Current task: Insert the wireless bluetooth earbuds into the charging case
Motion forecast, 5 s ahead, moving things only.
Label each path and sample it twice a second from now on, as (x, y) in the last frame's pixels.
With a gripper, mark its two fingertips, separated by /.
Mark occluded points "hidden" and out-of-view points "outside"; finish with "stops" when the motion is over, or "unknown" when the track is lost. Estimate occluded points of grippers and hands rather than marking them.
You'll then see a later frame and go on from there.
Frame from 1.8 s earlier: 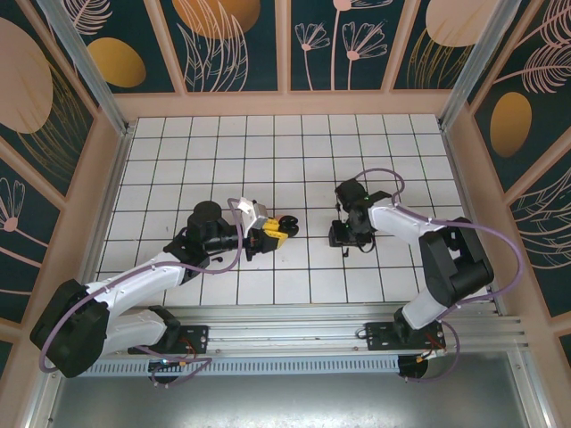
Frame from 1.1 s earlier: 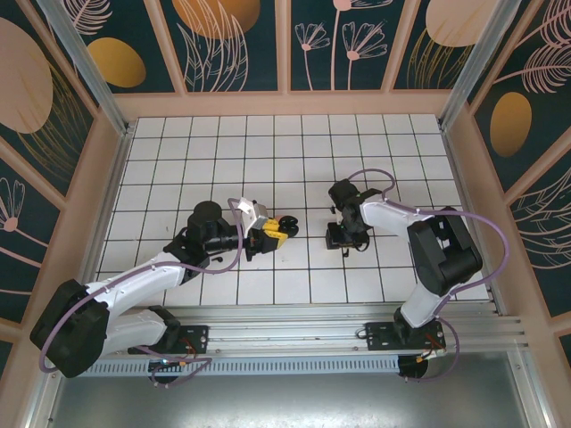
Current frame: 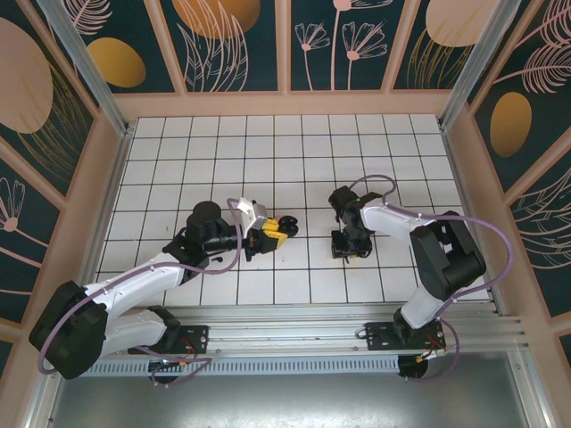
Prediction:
black charging case: (288, 226) (288, 226) (287, 225) (286, 220) (284, 213) (284, 211) (284, 209) (283, 207) stops
robot's left gripper: (284, 230)/(286, 235) (284, 230)/(286, 236) (284, 230)/(286, 236) (281, 224)/(283, 229) (281, 216)/(283, 221) (281, 215)/(284, 220) (280, 214)/(283, 218) (281, 213)/(284, 218) (281, 210)/(284, 214) stops
robot's right gripper: (339, 256)/(350, 256) (341, 254)/(350, 254) (344, 255)/(349, 254) (334, 229)/(339, 230) (307, 209)/(311, 209) (294, 203)/(298, 203) (290, 203)/(293, 202) (287, 198)/(291, 197) stops

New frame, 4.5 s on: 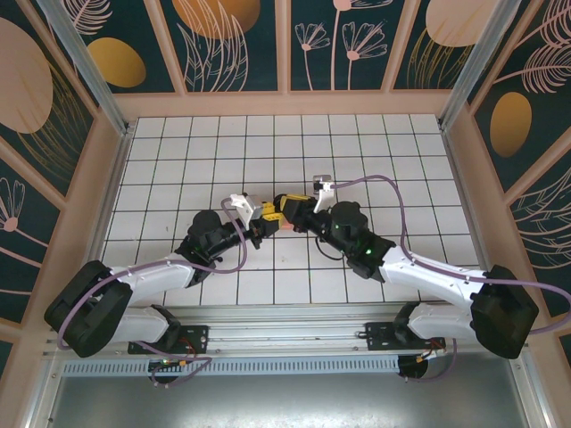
black charging case: (282, 204) (281, 203) (278, 201) (276, 199) (268, 195) (236, 188) (215, 183) (212, 185) stops
robot's left gripper: (280, 208)/(283, 213) (279, 208)/(282, 212) (277, 205)/(280, 209) (276, 205)/(279, 209) (272, 202)/(276, 206) (246, 194)/(250, 197) (209, 188)/(213, 188) stops
robot's right gripper: (284, 199)/(287, 198) (282, 199)/(287, 198) (282, 201)/(287, 200) (279, 201)/(288, 199) (281, 196)/(293, 193) (283, 203)/(295, 200) (248, 249)/(258, 241) (227, 262)/(234, 250) (219, 266)/(224, 254) (219, 265)/(223, 255) (218, 261)/(221, 255)

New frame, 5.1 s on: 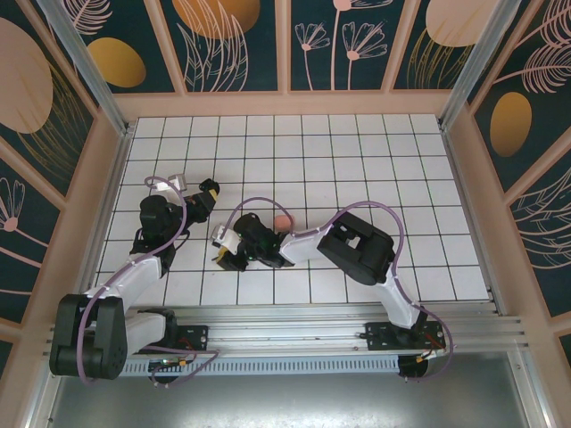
black earbud: (217, 259) (228, 263) (257, 267) (288, 259) hidden hidden hidden hidden (293, 266) (292, 258) (291, 257)
robot's right gripper: (219, 261)/(221, 255) (229, 263)/(230, 259) (261, 268)/(263, 264) (294, 259)/(297, 256) (296, 259)/(304, 252) (290, 253)/(300, 254) (294, 264)/(303, 267) (294, 261)/(302, 265) (295, 263)/(303, 265) (294, 253)/(301, 255) (286, 244)/(295, 247)

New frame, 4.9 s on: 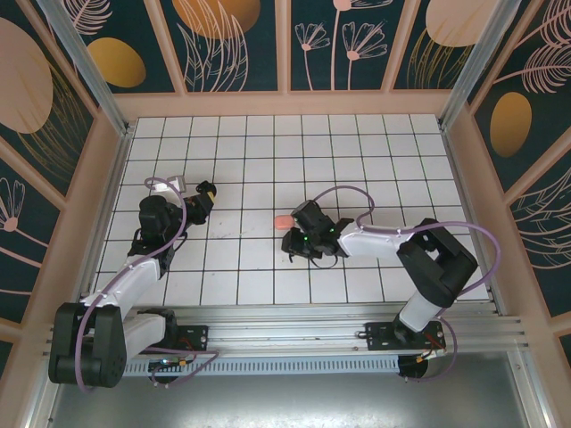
black charging case: (206, 190) (206, 190) (206, 190) (206, 190) (206, 190) (229, 190) (252, 195) (262, 198) stops
robot's left gripper: (206, 195)/(210, 194) (206, 195)/(210, 194) (206, 195)/(210, 195) (206, 195)/(210, 194) (206, 195)/(210, 194) (227, 195)/(231, 196) (255, 200)/(257, 203) (264, 203)/(266, 207) stops
robot's right gripper: (287, 246)/(295, 248) (285, 244)/(295, 245) (287, 250)/(295, 250) (287, 253)/(296, 253) (289, 252)/(294, 252) (286, 221)/(290, 221) (285, 186)/(289, 184) (269, 188)/(273, 185) (265, 192)/(269, 188) (263, 193)/(267, 189) (263, 197)/(266, 193)

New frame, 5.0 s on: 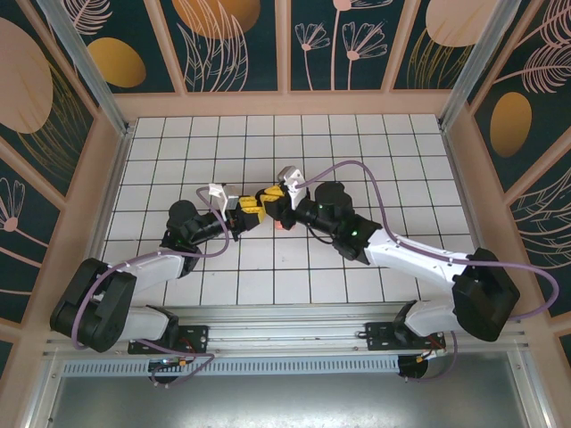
black charging case: (264, 199) (263, 199) (263, 198) (261, 193) (259, 193) (259, 193) (259, 193) (259, 193) (260, 194) (276, 207) (278, 208)
black earbud: hidden hidden (295, 250) (355, 282) (361, 283) (361, 283) (361, 283) (360, 284) (356, 273) hidden hidden
robot's left gripper: (263, 203)/(265, 208) (263, 204)/(265, 208) (263, 204)/(265, 209) (259, 197)/(263, 202) (257, 198)/(261, 202) (257, 198)/(261, 201) (257, 198)/(261, 202) (257, 198)/(261, 202) (258, 199)/(261, 202) (273, 210)/(276, 214) (277, 212)/(279, 216)
robot's right gripper: (263, 197)/(266, 193) (263, 200)/(267, 196) (262, 203)/(270, 194) (276, 198)/(285, 193) (339, 254)/(350, 258) (362, 269)/(371, 274) (359, 277)/(366, 281) (360, 279)/(367, 282) (357, 269)/(362, 271) (331, 224)/(335, 225) (295, 202)/(298, 200)

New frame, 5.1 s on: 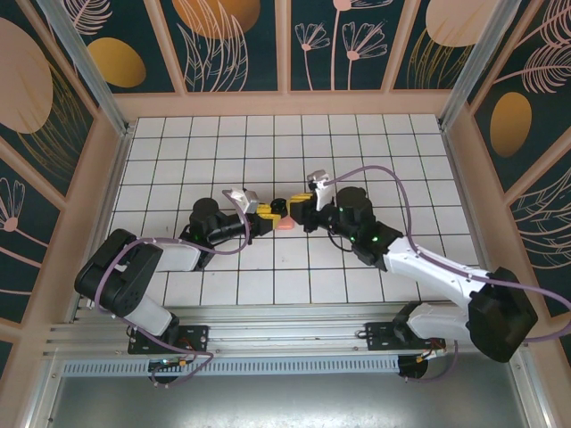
black charging case: (278, 209) (278, 208) (278, 208) (278, 207) (278, 206) (278, 207) (279, 210) (280, 212) (280, 212) (277, 205) (273, 197)
robot's left gripper: (277, 212)/(279, 216) (277, 210)/(279, 214) (277, 210)/(279, 215) (277, 208)/(279, 213) (277, 208)/(279, 213) (278, 210)/(280, 215) (278, 212)/(280, 218) (279, 215)/(281, 221) (279, 215)/(281, 221) (279, 210)/(281, 217) (273, 194)/(276, 198)
robot's right gripper: (288, 202)/(292, 200) (276, 205)/(279, 202) (276, 202)/(279, 199) (276, 200)/(280, 197) (280, 202)/(283, 199) (280, 205)/(282, 201) (278, 207)/(281, 203) (279, 210)/(281, 205) (279, 211)/(282, 205) (281, 209)/(285, 201) (293, 200)/(300, 195)

